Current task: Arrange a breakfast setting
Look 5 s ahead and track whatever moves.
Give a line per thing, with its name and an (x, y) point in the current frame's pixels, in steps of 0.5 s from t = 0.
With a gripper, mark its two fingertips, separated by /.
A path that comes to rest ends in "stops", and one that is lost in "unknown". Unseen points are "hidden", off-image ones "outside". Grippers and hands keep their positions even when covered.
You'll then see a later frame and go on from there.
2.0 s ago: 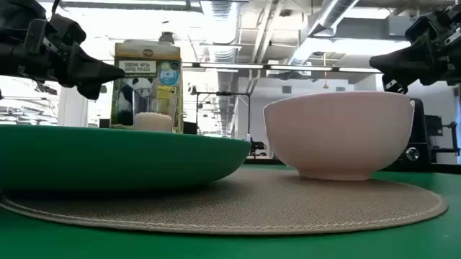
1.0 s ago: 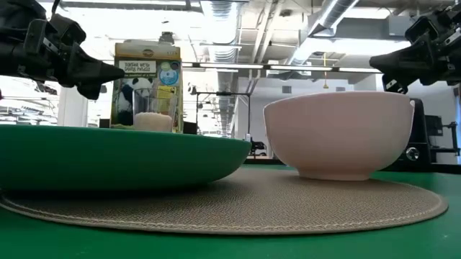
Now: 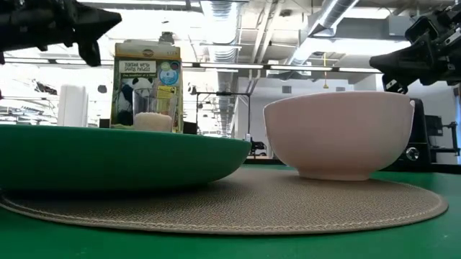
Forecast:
panda cereal box: (147, 102) (147, 102) (147, 102) (147, 102) (147, 102) (147, 102) (148, 103) (148, 103) (148, 94) (150, 80) (154, 67)
robot's left gripper: (122, 19)/(122, 19) outside (129, 8)/outside (136, 1)/outside (153, 18)/(159, 14) (152, 47)/(155, 45) (149, 72)/(151, 72) (152, 88)/(151, 89) (150, 86)/(150, 86) (149, 66)/(149, 66) (153, 46)/(153, 46)

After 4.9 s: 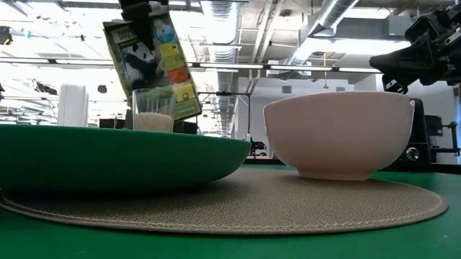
panda cereal box: (152, 68) (161, 61) (168, 56) (175, 50) (183, 43) (192, 36) (210, 15) (218, 5) (221, 1) stops
robot's left gripper: (151, 49)/(151, 49) (156, 40)/(156, 40) (163, 36)/(163, 36) (164, 35)/(164, 35) (168, 31)/(168, 31) (181, 16)/(181, 16) outside outside outside stops
robot's right gripper: (371, 65)/(369, 67) (370, 52)/(369, 54) (363, 52)/(361, 55) (356, 54)/(353, 70) (354, 56)/(353, 71) (348, 62)/(350, 80) (342, 38)/(340, 56) (332, 41)/(331, 59) (306, 36)/(304, 55) (279, 31)/(277, 49) (276, 23)/(271, 43)

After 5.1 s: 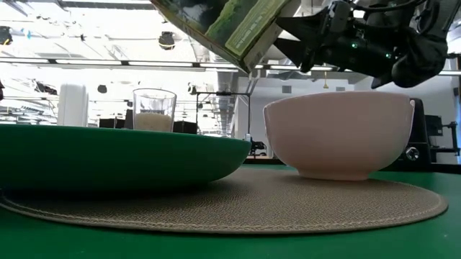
panda cereal box: (223, 0) (223, 0) (223, 1) (223, 0) (231, 2) (274, 2) (328, 0) (364, 0) (403, 0) (412, 0) (417, 6)
robot's right gripper: (277, 22)/(270, 41) (268, 18)/(264, 38) (257, 16)/(257, 37) (257, 15)/(257, 31) (269, 10)/(267, 25) (320, 5)/(314, 22) outside/(365, 11) outside outside outside outside

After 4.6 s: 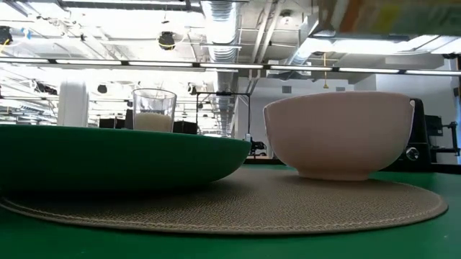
panda cereal box: (414, 0) (418, 7) (422, 14) (424, 23) (420, 28) (415, 24) (412, 20) (413, 19) (415, 22) (415, 12) (411, 18)
robot's right gripper: outside outside outside outside outside/(456, 35) outside/(451, 27) outside/(446, 24) outside/(447, 23) outside/(450, 25) outside/(450, 17) outside/(440, 25)

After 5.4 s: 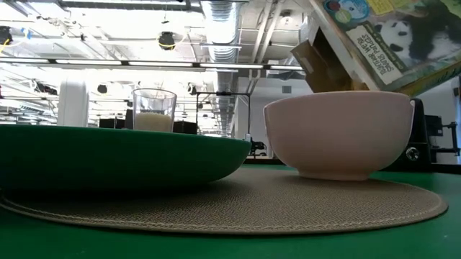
panda cereal box: (411, 17) (409, 4) (413, 0) (412, 0) (400, 0) (393, 0) (359, 0) (319, 0) (297, 0) (284, 0) (273, 0)
robot's right gripper: outside/(443, 19) outside/(442, 8) outside/(457, 6) outside/(458, 4) outside outside outside outside outside outside outside

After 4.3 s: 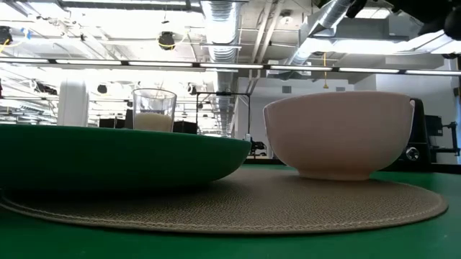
panda cereal box: (288, 0) (277, 0) (267, 0) (256, 0) (253, 0) (246, 0) (239, 0) (232, 0) (222, 0) (210, 0) (190, 5)

